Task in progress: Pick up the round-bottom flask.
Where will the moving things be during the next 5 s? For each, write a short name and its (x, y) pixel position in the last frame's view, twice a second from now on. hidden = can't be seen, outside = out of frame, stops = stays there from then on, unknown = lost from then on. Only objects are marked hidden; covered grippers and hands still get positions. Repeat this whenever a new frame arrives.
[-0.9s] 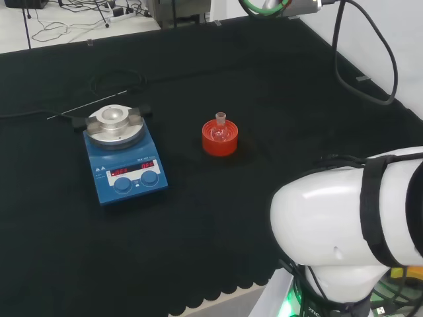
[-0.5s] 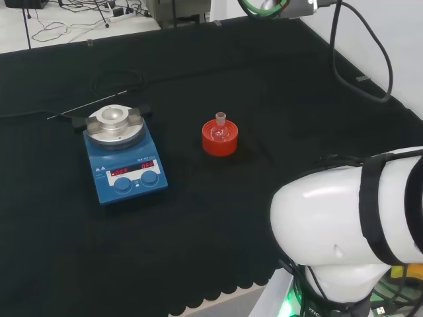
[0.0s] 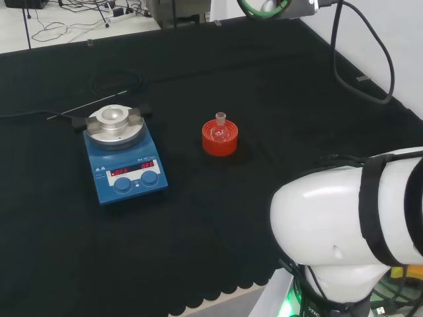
robot's hand: outside outside (242, 19) (236, 57) (229, 90) (227, 93) (228, 114) (225, 118) (222, 116) stops

